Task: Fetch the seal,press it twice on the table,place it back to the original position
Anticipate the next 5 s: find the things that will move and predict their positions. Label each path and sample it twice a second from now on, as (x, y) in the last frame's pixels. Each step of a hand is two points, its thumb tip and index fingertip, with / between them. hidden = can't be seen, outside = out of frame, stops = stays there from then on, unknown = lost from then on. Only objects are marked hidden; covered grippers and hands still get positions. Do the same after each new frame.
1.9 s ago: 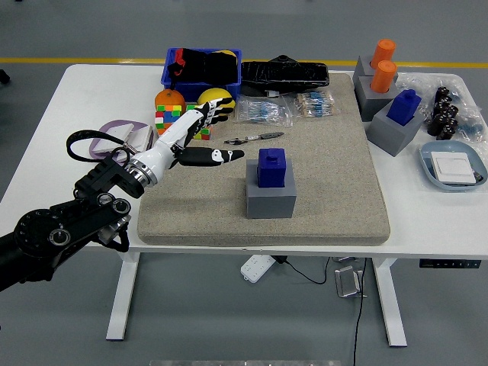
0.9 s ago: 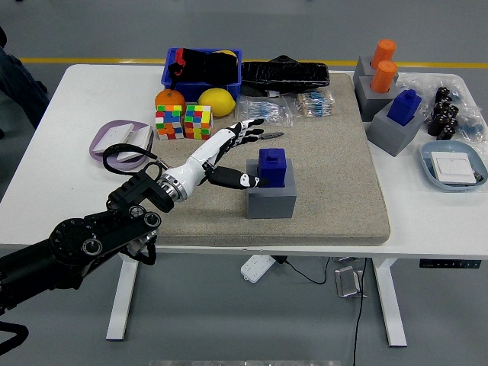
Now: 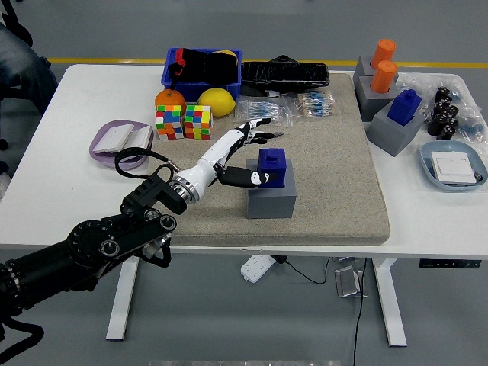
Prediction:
blue square seal: (272, 168) (272, 168) (272, 168) (272, 167) (268, 154) (227, 119) (185, 111) (174, 125) (171, 141) (170, 156) (169, 162)
black and white robot hand: (277, 176)/(271, 120) (277, 181)/(274, 130) (277, 180)/(274, 131) (277, 177)/(274, 131) (274, 161)/(268, 117) (228, 128)/(217, 82) (191, 117)/(178, 75) (181, 129)/(167, 90) (178, 145)/(164, 109) (178, 159)/(166, 125) (177, 165)/(163, 133)

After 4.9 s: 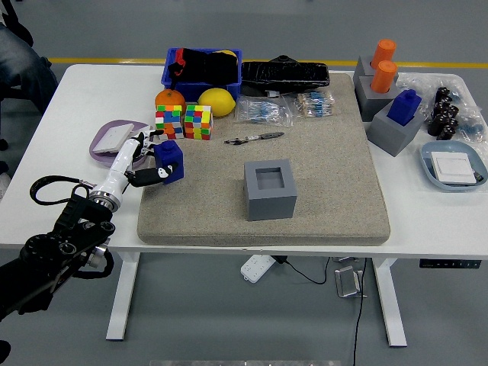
blue square seal: (169, 162) (168, 164) (176, 146) (216, 131) (250, 142) (264, 158) (269, 166) stops
black and white robot hand: (177, 165)/(163, 132) (175, 167)/(162, 135) (184, 150)/(169, 115) (223, 138)/(208, 96) (256, 150)/(249, 106) (271, 166)/(265, 123) (275, 174)/(271, 131) stops

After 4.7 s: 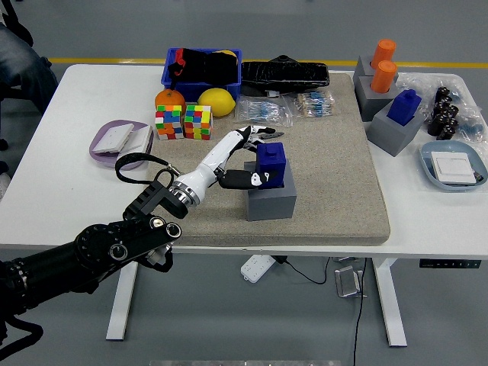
black and white robot hand: (276, 174)/(275, 130) (275, 177)/(274, 134) (275, 179)/(274, 138) (275, 181)/(274, 139) (280, 185)/(273, 135) (259, 143)/(247, 110) (219, 101)/(205, 83) (200, 93)/(183, 73) (195, 93)/(178, 72) stops

